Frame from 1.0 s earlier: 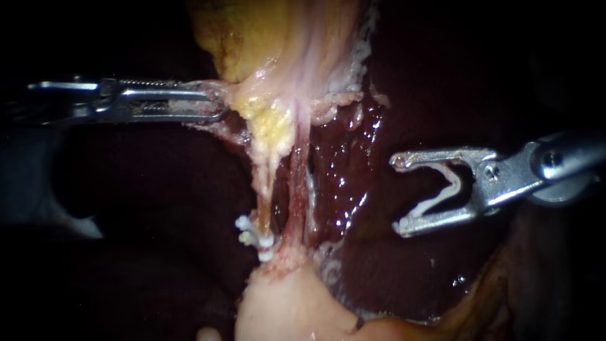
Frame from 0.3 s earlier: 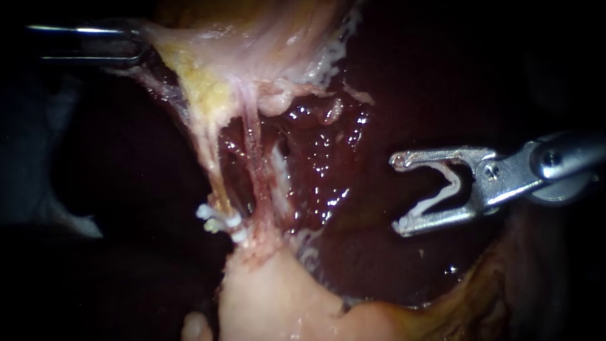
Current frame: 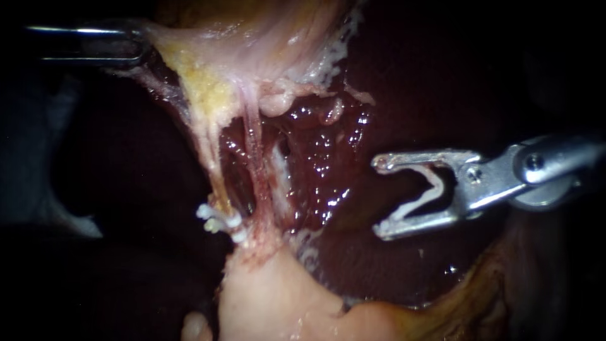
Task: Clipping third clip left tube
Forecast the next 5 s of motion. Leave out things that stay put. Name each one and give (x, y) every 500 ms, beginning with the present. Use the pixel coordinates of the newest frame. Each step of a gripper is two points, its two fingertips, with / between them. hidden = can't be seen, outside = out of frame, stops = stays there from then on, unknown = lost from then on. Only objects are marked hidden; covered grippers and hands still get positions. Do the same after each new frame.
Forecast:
white surgical clip: (419, 192) (329, 195) (269, 190) (259, 173) (230, 172) (207, 171) (191, 171) (185, 173) (179, 181) stops
yellowish gallbladder: (251, 40) (258, 44) (259, 45) (259, 45) (259, 45) (258, 46) (256, 49) (256, 50) (255, 55) stops
yellowish duct with white clips: (215, 176) (222, 180) (223, 182) (223, 182) (216, 185) (206, 187) (200, 188) (197, 190) (194, 196) stops
left gripper: (146, 35)/(141, 62) (155, 42)/(151, 67) (157, 44)/(152, 70) (159, 45)/(154, 71) stops
right gripper: (373, 163)/(376, 231) (289, 168)/(285, 230) (238, 168)/(219, 228) (232, 150)/(217, 204) (203, 149)/(188, 202) (173, 151)/(162, 200) (160, 155)/(141, 195) (153, 157)/(134, 197) (145, 164)/(126, 206) (142, 167)/(125, 207) (139, 170)/(125, 208)

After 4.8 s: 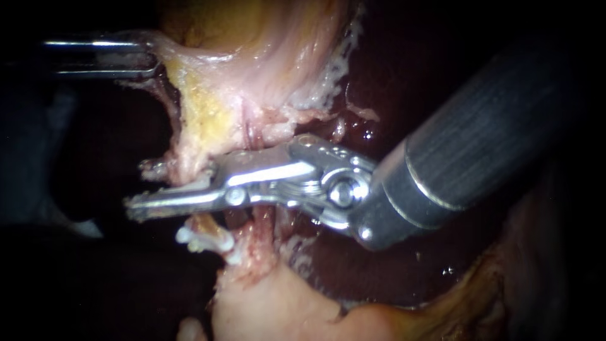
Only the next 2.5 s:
right gripper: (140, 169)/(125, 207) (138, 173)/(126, 209) (136, 177)/(127, 210) (134, 181)/(128, 209) (132, 185)/(130, 203) (131, 187)/(131, 199)

